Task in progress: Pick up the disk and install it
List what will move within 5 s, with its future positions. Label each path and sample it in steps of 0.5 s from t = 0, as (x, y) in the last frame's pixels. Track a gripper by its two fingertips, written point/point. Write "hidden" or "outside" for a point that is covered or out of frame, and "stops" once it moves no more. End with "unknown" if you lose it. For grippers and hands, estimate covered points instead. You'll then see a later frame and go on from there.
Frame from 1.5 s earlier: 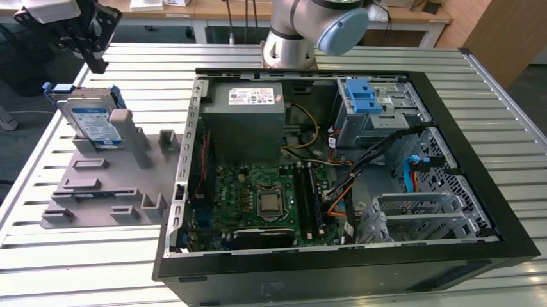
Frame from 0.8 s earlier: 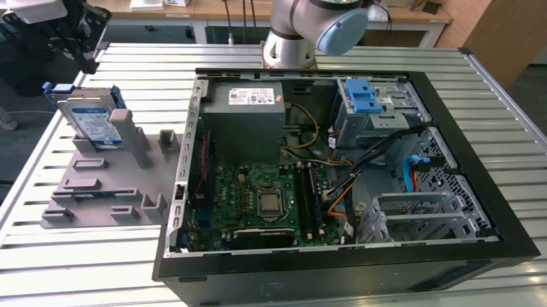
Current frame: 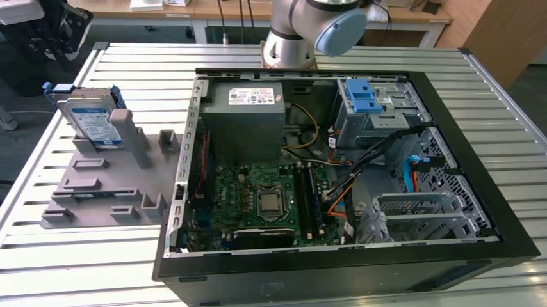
gripper: (77, 74)/(76, 74) (65, 74)/(65, 74) (59, 75)/(59, 75) stops

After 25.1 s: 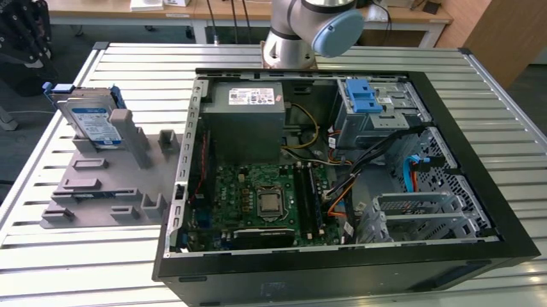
gripper: (52, 79)/(52, 79) (53, 78)/(51, 81) (56, 74)/(47, 85) (57, 69)/(44, 87) (58, 67)/(42, 89) (58, 67)/(42, 89) (58, 67)/(42, 89) (60, 68)/(43, 90) (63, 72)/(46, 93) stops

